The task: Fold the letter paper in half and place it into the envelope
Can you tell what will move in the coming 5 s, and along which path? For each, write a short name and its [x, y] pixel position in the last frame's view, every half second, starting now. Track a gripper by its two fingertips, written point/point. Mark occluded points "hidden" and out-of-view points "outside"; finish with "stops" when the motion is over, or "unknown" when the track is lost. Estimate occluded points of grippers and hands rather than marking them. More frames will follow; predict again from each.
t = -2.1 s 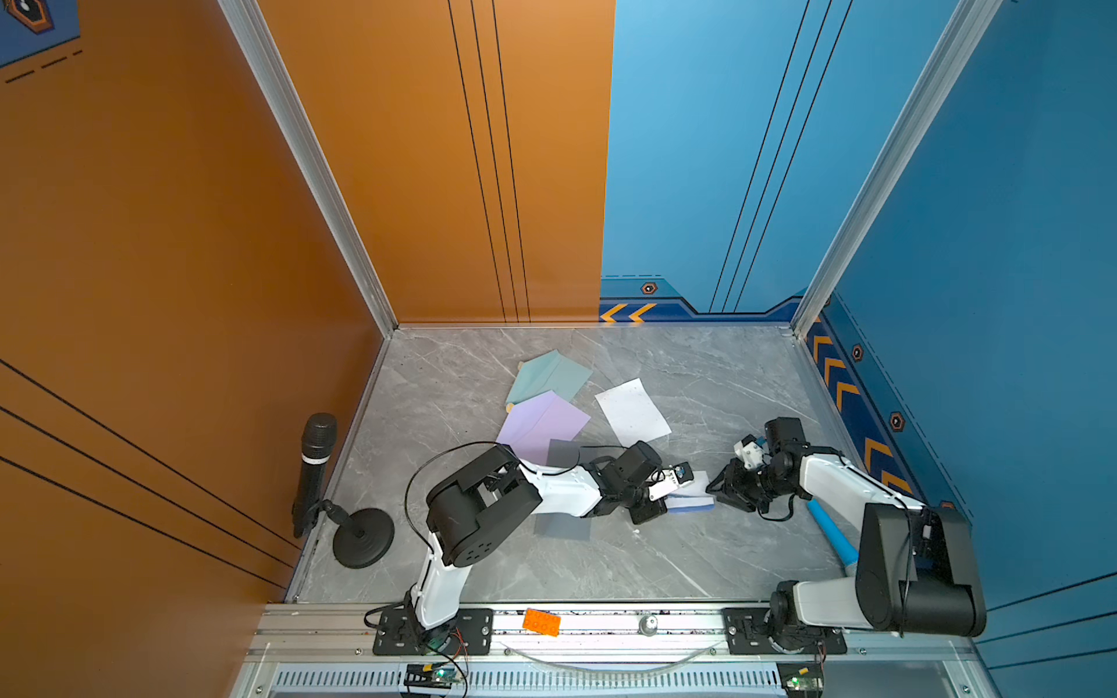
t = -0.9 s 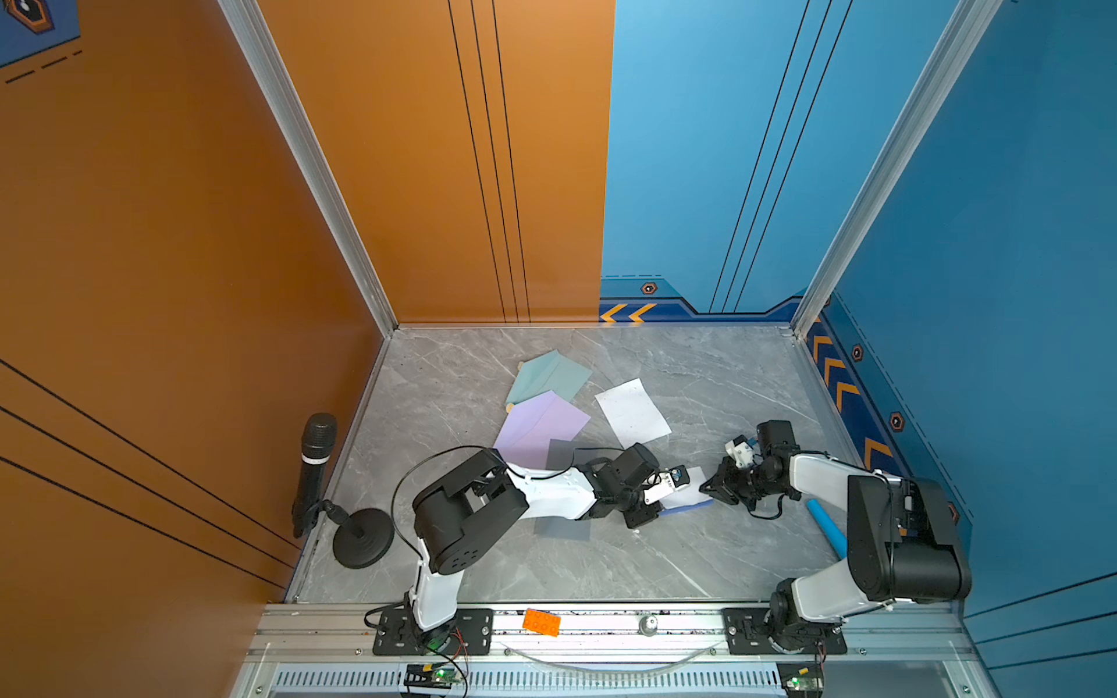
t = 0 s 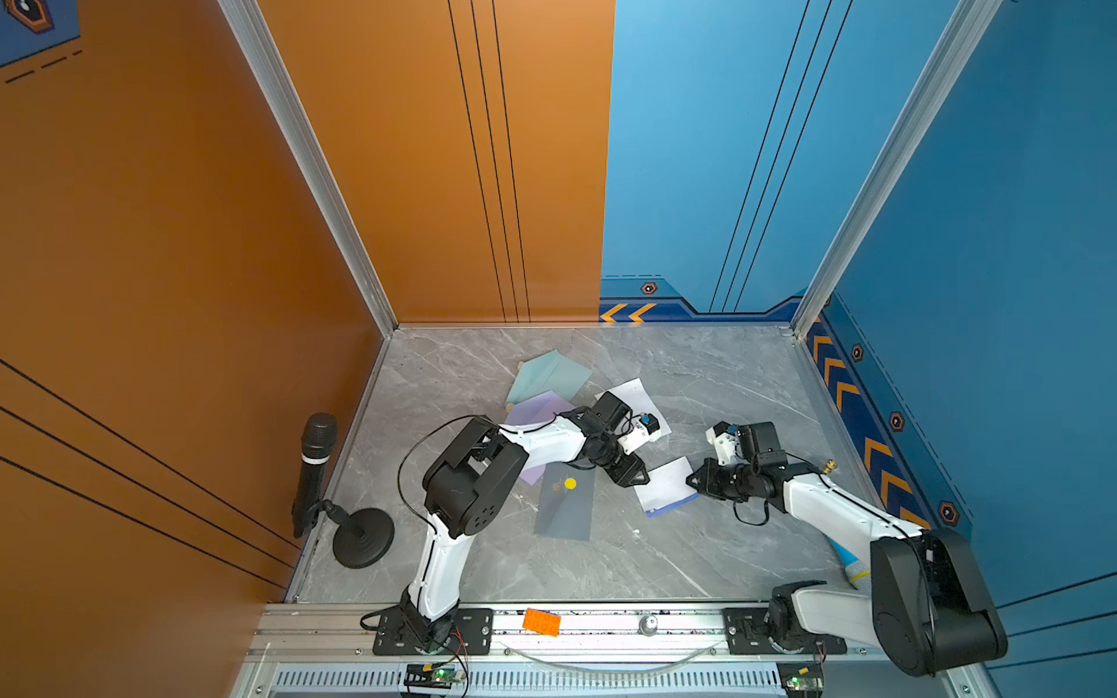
white letter paper with blue edge: [667, 487] [663, 489] [665, 483] [666, 482] [668, 477] [678, 420] [669, 410] [668, 407] [664, 408] stops
robot's left gripper: [637, 470]/[647, 481] [641, 469]/[651, 480] [648, 475]/[656, 486] [652, 485]/[655, 488] [652, 489]/[652, 489] [661, 433]/[661, 433] [655, 427]/[655, 427] [655, 423]/[656, 423] [645, 424]/[645, 424] stops
robot's right gripper: [688, 481]/[688, 481] [685, 483]/[685, 483] [687, 474]/[687, 474] [689, 474]/[689, 474] [689, 467]/[700, 469] [705, 427]/[720, 435] [673, 413]/[683, 420] [654, 412]/[661, 415] stops

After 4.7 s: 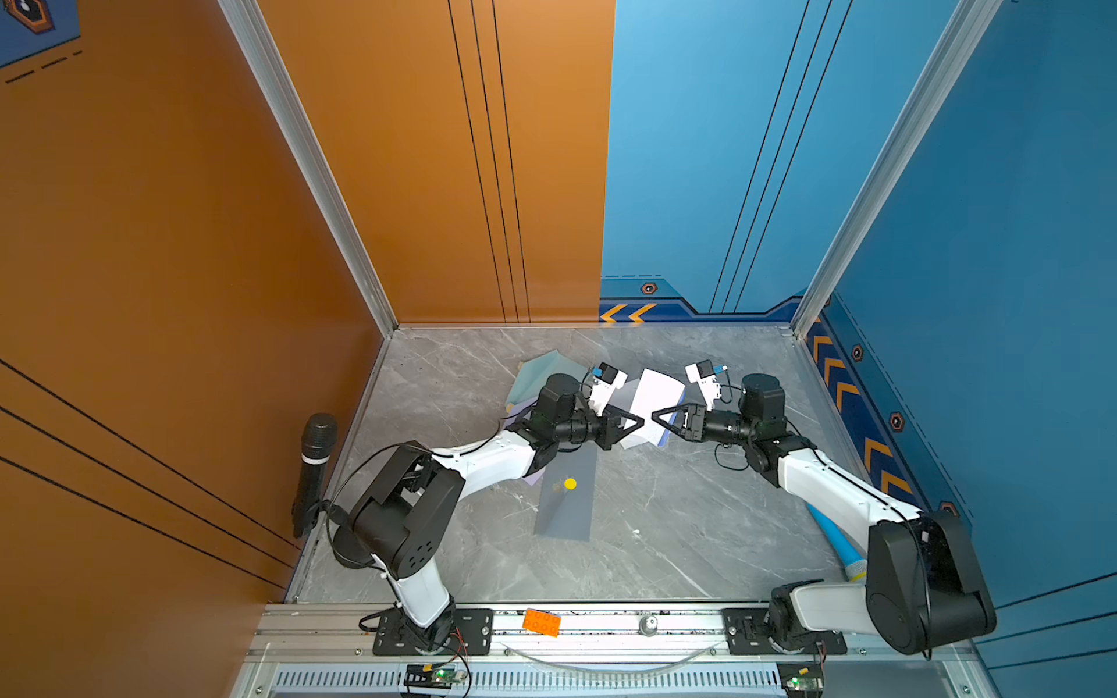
white letter paper with blue edge: [658, 407] [658, 405] [654, 408] [648, 416] [641, 428] [637, 434] [637, 435] [637, 435] [633, 431] [623, 424] [625, 419]
purple envelope: [539, 436] [539, 436] [539, 436] [539, 436] [539, 436] [539, 436] [539, 436] [541, 436] [544, 432] [546, 419] [557, 409]
robot's left gripper: [642, 421]/[642, 421] [640, 418]/[642, 420] [628, 424]/[635, 428] [562, 405]/[574, 408] [484, 424]/[497, 422] [497, 422]/[510, 421] [500, 426]/[513, 426] [507, 427]/[515, 426] [513, 423]/[513, 423] [525, 404]/[525, 404] [538, 396]/[538, 396]
robot's right gripper: [653, 415]/[654, 416] [655, 412]/[655, 412] [658, 407]/[658, 407] [651, 422]/[651, 422] [644, 434]/[644, 434] [641, 440]/[641, 440] [641, 441]/[641, 441] [640, 441]/[641, 441] [641, 444]/[641, 444] [630, 425]/[630, 425] [625, 392]/[625, 392]

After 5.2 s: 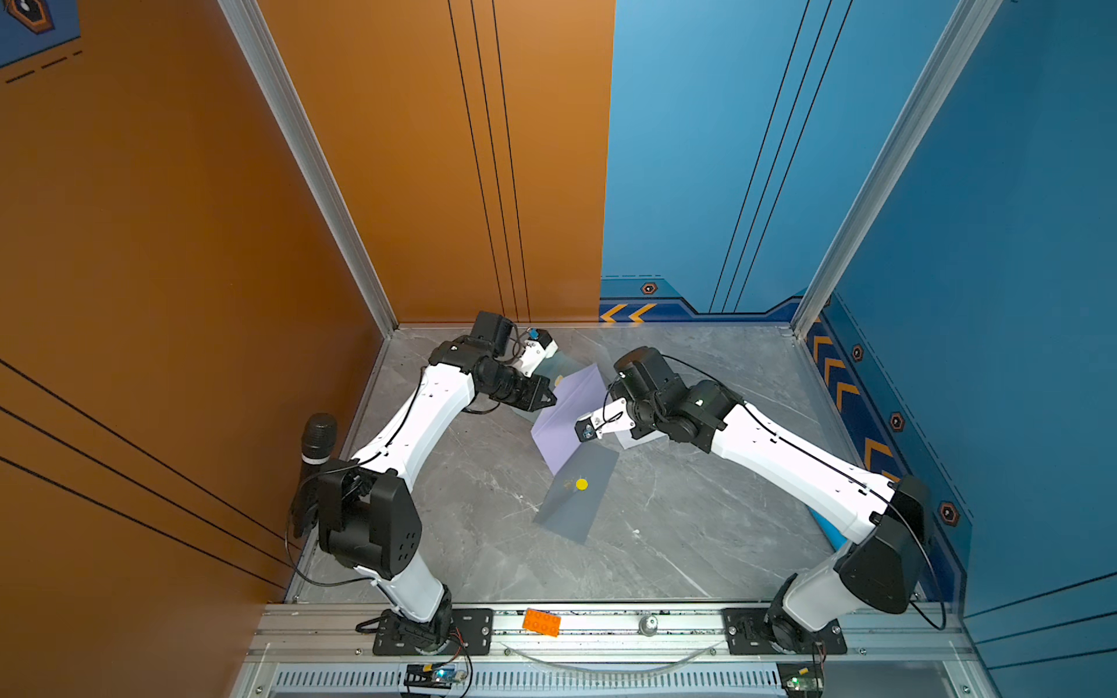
purple envelope: [569, 417] [586, 435] [585, 435] [588, 438] [584, 436] [581, 444] [582, 451] stops
robot's left gripper: [555, 402]/[555, 402] [574, 412]/[574, 412] [576, 413]/[576, 413] [580, 414]/[580, 414] [578, 415]/[578, 415] [580, 425]/[580, 425] [582, 429]/[582, 429] stops
robot's right gripper: [619, 397]/[619, 397] [618, 385]/[618, 385] [609, 401]/[609, 401] [594, 408]/[594, 407] [589, 413]/[589, 413] [604, 410]/[603, 410] [594, 420]/[594, 419] [594, 427]/[594, 427] [596, 436]/[595, 436] stops

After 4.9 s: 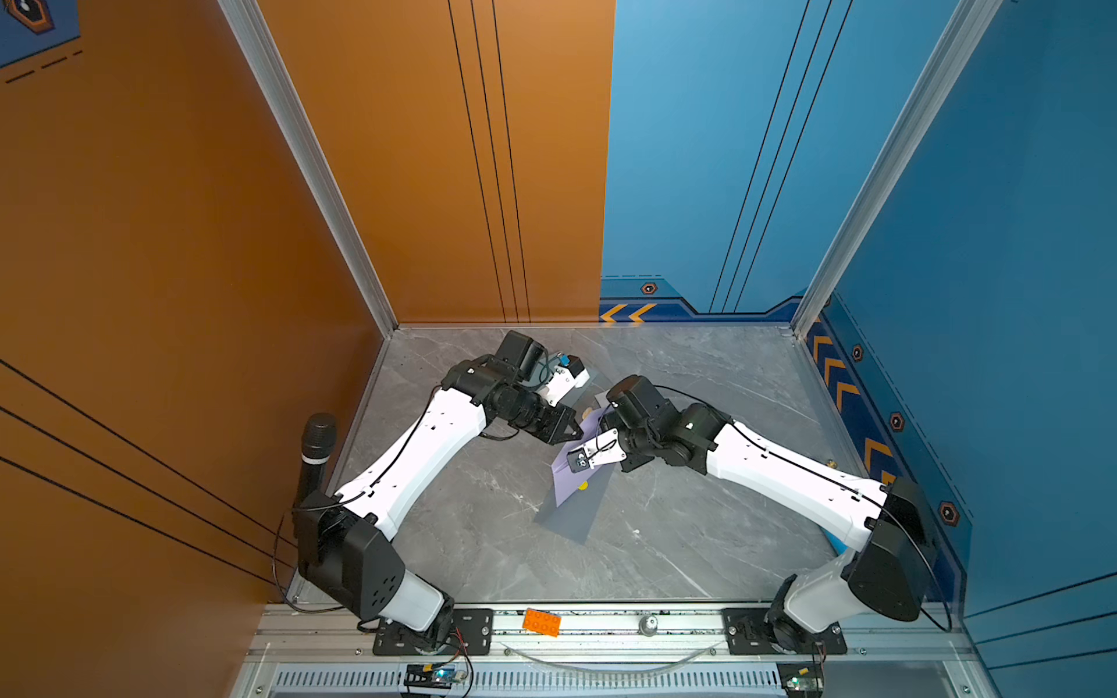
purple envelope: [583, 454] [576, 457] [572, 466] [570, 466] [567, 460] [565, 458] [559, 461] [558, 464] [562, 466] stops
robot's left gripper: [581, 436]/[581, 436] [579, 440]/[579, 441] [578, 446]/[578, 446] [577, 448]/[577, 448] [576, 447]/[576, 447] [570, 447]/[570, 447] [568, 448]/[568, 448] [568, 448]/[568, 448] [569, 449]/[569, 449] [567, 453]/[568, 453] [566, 461]/[566, 461]
robot's right gripper: [603, 438]/[603, 437] [597, 436]/[596, 436] [593, 444]/[593, 444] [591, 446]/[591, 446] [583, 442]/[583, 442] [577, 444]/[577, 444] [572, 450]/[572, 450] [572, 452]/[571, 452] [565, 463]/[565, 462] [568, 469]/[566, 464] [574, 480]/[570, 465]

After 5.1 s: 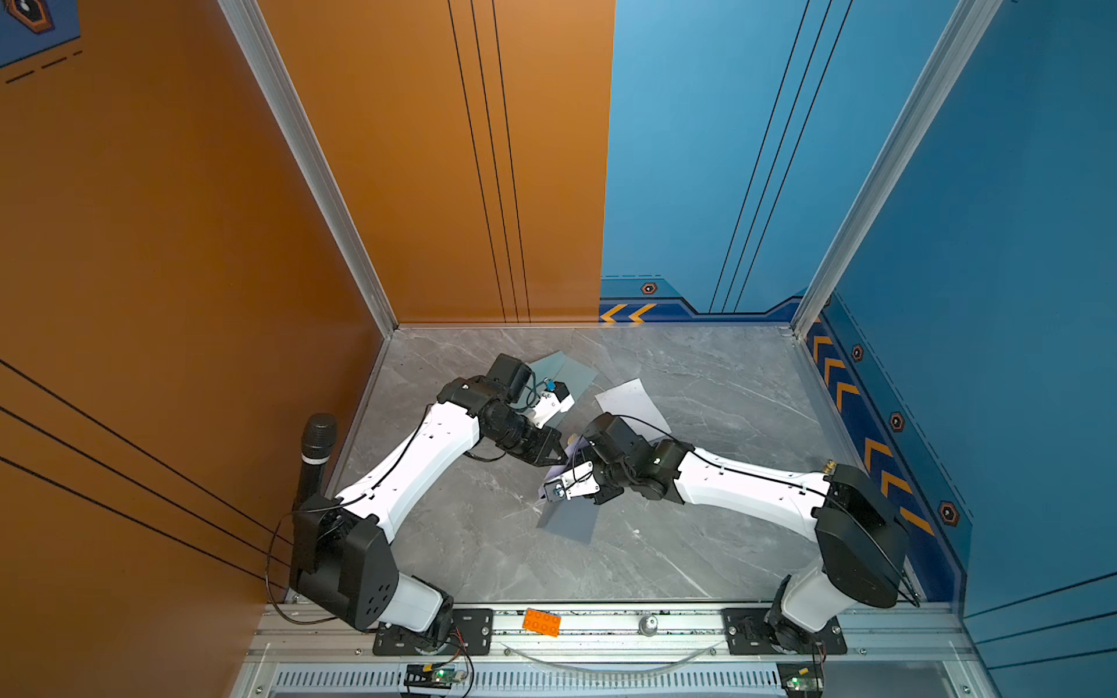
purple envelope: [565, 471] [565, 475] [574, 475] [574, 475] [573, 477] [573, 483] [581, 480] [590, 445] [575, 419] [577, 434] [576, 446]
robot's left gripper: [565, 461]/[565, 461] [565, 460]/[565, 460] [565, 460]/[565, 460] [565, 460]/[565, 460] [566, 460]/[566, 461] [564, 461]/[564, 461] [568, 457]/[569, 457] [572, 429]/[572, 429] [556, 406]/[557, 406] [557, 421]/[557, 421] [555, 433]/[555, 433]
robot's right gripper: [575, 481]/[570, 465] [575, 475]/[575, 475] [580, 475]/[580, 475] [586, 469]/[585, 467] [586, 477]/[580, 464] [589, 476]/[584, 463] [597, 472]/[594, 457] [609, 458]/[609, 440] [611, 462]/[611, 444] [613, 463]/[613, 444] [603, 466]/[603, 448]

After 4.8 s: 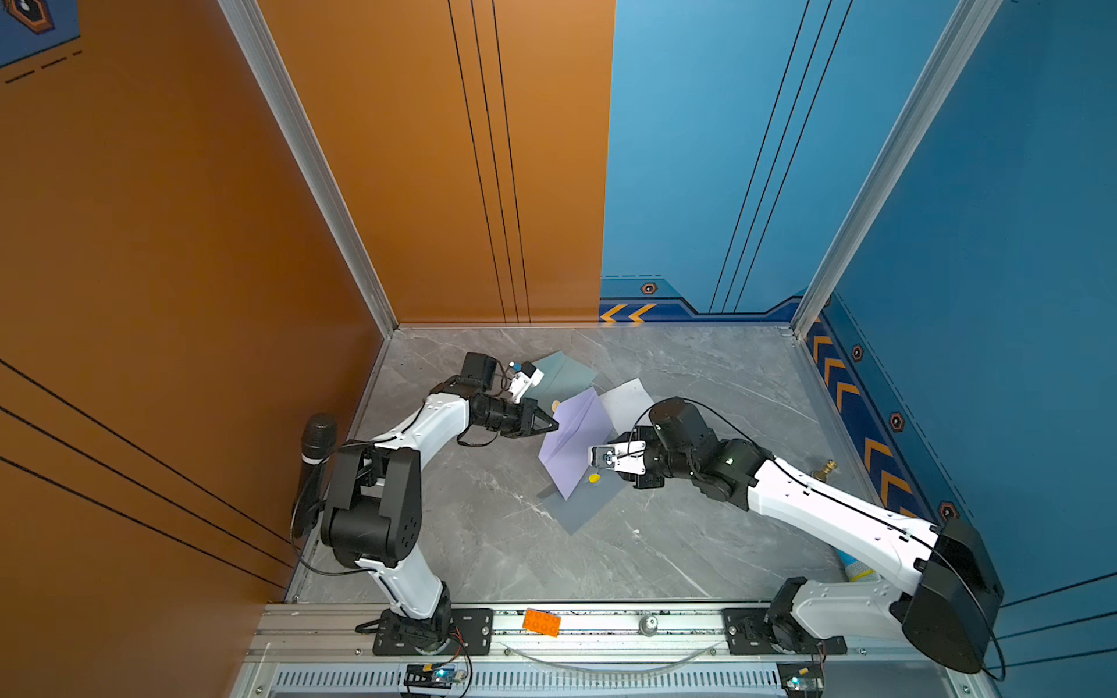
purple envelope: [578, 441] [574, 453] [571, 464] [569, 472] stops
robot's left gripper: [556, 426]/[557, 426] [552, 444]/[552, 444] [549, 453]/[549, 453] [540, 453]/[541, 453] [521, 450]/[521, 450] [552, 454]/[552, 454] [567, 460]/[567, 460] stops
robot's right gripper: [611, 462]/[611, 444] [591, 473]/[593, 458] [583, 479]/[585, 473] [581, 477]/[583, 475] [582, 477]/[583, 475] [581, 477]/[582, 475] [579, 476]/[579, 475] [581, 473]/[582, 473] [573, 441]/[573, 441] [574, 470]/[574, 470] [591, 472]/[591, 472]

